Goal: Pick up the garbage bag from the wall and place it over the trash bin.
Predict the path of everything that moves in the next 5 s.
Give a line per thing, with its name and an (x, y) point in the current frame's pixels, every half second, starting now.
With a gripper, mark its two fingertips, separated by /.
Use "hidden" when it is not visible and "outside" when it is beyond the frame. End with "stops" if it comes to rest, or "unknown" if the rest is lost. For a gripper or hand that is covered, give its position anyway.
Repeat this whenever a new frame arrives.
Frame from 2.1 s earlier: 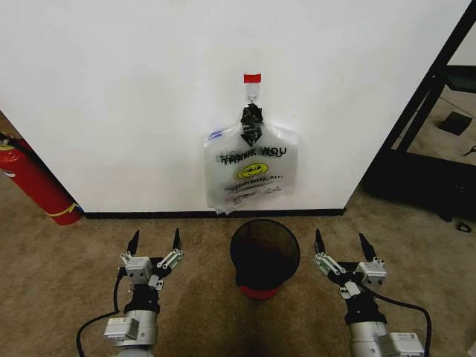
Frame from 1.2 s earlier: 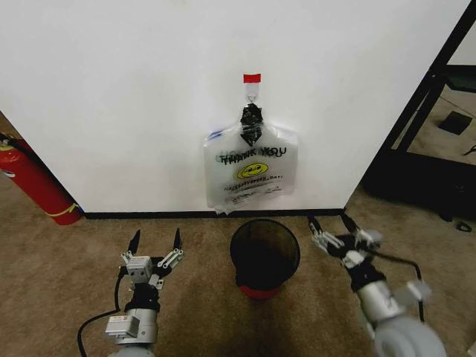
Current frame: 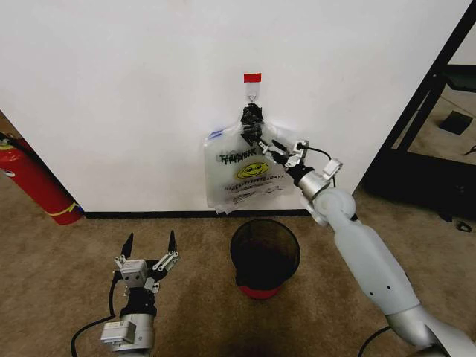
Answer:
translucent plastic bag with blue handles: (251, 168) (251, 168) (251, 168) (252, 168) (252, 167) (253, 167) (257, 167) (265, 173) (270, 182) (270, 184) (269, 187)
robot's left gripper: (134, 235)/(171, 232) (132, 235)/(169, 231) (133, 234)/(170, 230) (135, 232)/(171, 228) (135, 232)/(172, 228) (136, 231)/(173, 228) (138, 230)/(174, 228) (140, 230)/(177, 228) stops
robot's right gripper: (271, 140)/(256, 137) (263, 140)/(249, 136) (255, 138)/(249, 136) (254, 137)/(254, 137) (256, 139)/(256, 139) (260, 160)/(260, 160) (261, 180)/(261, 180) (265, 202)/(265, 202) (268, 222)/(268, 222) (272, 231)/(272, 231) (269, 240)/(269, 240)

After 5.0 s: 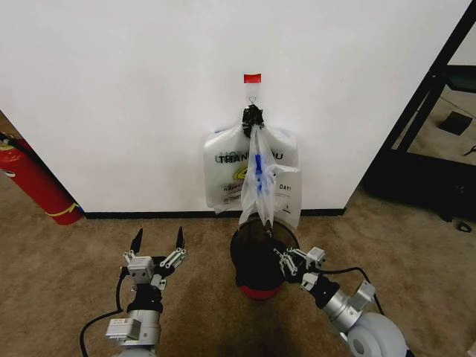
translucent plastic bag with blue handles: (269, 187) (263, 188) (260, 190) (259, 191) (258, 193) (259, 196) (259, 193) (265, 187) (266, 183) (261, 180) (260, 179)
robot's left gripper: (143, 231)/(179, 229) (144, 231)/(179, 229) (144, 231)/(180, 229) (145, 231)/(180, 229) (145, 230)/(180, 228) (145, 230)/(180, 228) (145, 230)/(180, 228) (146, 228)/(181, 226) (155, 224)/(188, 223) (179, 202)/(212, 203) (171, 215)/(204, 215)
robot's right gripper: (269, 240)/(269, 240) (269, 248)/(269, 248) (267, 258)/(266, 258) (267, 266)/(267, 266) (268, 272)/(268, 272) (267, 279)/(267, 279) (266, 282)/(266, 282) (290, 236)/(289, 236) (309, 231)/(306, 232) (315, 227)/(296, 234) (285, 194)/(262, 206)

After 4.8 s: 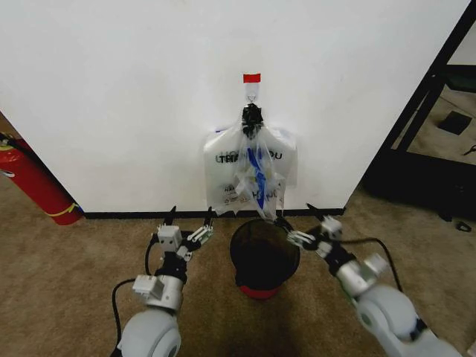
translucent plastic bag with blue handles: (260, 179) (260, 179) (260, 179) (260, 179) (261, 179) (267, 177) (280, 175) (284, 177) (270, 178) (258, 178) (255, 178)
robot's left gripper: (176, 210)/(208, 210) (169, 219)/(202, 218) (167, 220)/(199, 218) (166, 220)/(198, 218) (165, 220)/(198, 218) (165, 218)/(197, 216) (190, 211)/(221, 211) (227, 195)/(254, 190) (259, 172)/(283, 165) (257, 171)/(279, 167) (240, 166)/(259, 164)
robot's right gripper: (302, 203)/(278, 215) (278, 186)/(256, 195) (269, 179)/(249, 186) (269, 176)/(253, 181) (265, 180)/(262, 181) (270, 176)/(270, 176) (301, 167)/(301, 167) (296, 177)/(296, 178) (286, 177)/(286, 177) (266, 182)/(266, 182) (265, 181)/(265, 181)

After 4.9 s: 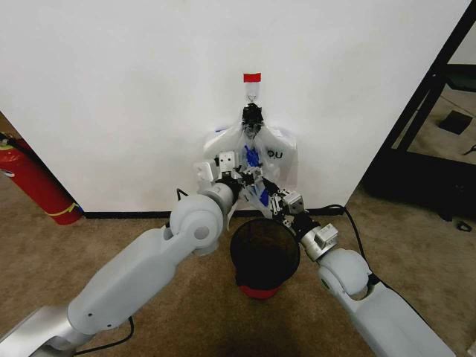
robot's left gripper: (243, 168)/(262, 166) (252, 170)/(266, 169) (254, 169)/(254, 169) (248, 163)/(248, 163) (244, 170)/(244, 170) (239, 168)/(239, 168) (237, 168)/(237, 168) (237, 167)/(237, 167) (239, 169)/(239, 169) stops
robot's right gripper: (265, 182)/(265, 182) (264, 181)/(264, 181) (263, 181)/(263, 181) (272, 187)/(264, 192) (293, 176)/(271, 184) (287, 180)/(269, 182) (268, 174)/(255, 173) (264, 179)/(251, 177) (263, 178)/(248, 179) (258, 181)/(247, 182) (251, 182)/(251, 182)

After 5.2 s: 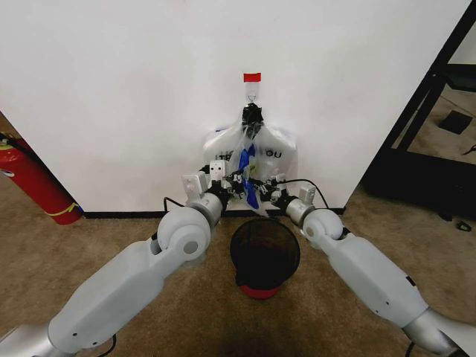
translucent plastic bag with blue handles: (251, 178) (252, 179) (250, 180) (249, 180) (249, 180) (249, 181) (244, 185) (243, 197) (254, 198) (262, 190) (261, 208)
robot's left gripper: (241, 171)/(241, 171) (242, 172)/(242, 172) (242, 173)/(242, 173) (241, 175)/(242, 175) (241, 175)/(241, 175) (234, 175)/(234, 175) (219, 178)/(219, 178) (209, 193)/(209, 193) (209, 173)/(209, 173) (209, 168)/(209, 168) (214, 193)/(214, 193)
robot's right gripper: (252, 180)/(252, 180) (255, 183)/(255, 183) (253, 177)/(244, 180) (249, 175)/(236, 179) (245, 177)/(243, 178) (255, 170)/(254, 170) (269, 180)/(269, 180) (274, 193)/(274, 193) (305, 165)/(305, 165) (324, 141)/(324, 141) (313, 161)/(313, 161)

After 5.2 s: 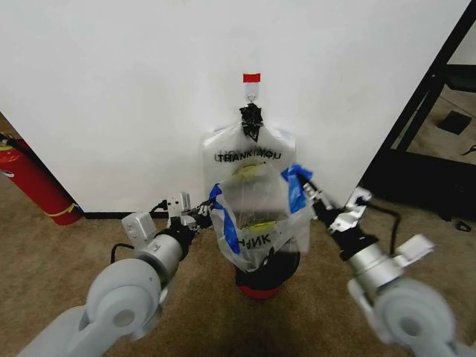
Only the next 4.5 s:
translucent plastic bag with blue handles: (260, 216) (257, 232) (261, 239) (265, 253) (267, 261) (264, 263) (261, 262) (261, 261) (263, 262) (263, 264)
robot's left gripper: (211, 200)/(212, 200) (202, 233)/(202, 233) (216, 240)/(216, 240) (216, 250)/(217, 250) (211, 261)/(211, 261) (207, 274)/(208, 274) (206, 291)/(206, 291) (206, 279)/(206, 279) (202, 279)/(202, 279) (205, 297)/(209, 298)
robot's right gripper: (297, 180)/(297, 179) (287, 212)/(286, 212) (315, 218)/(315, 218) (322, 240)/(322, 240) (335, 254)/(335, 254) (329, 259)/(329, 259) (330, 265)/(329, 264) (326, 254)/(326, 254) (340, 254)/(340, 254) (339, 260)/(339, 260)

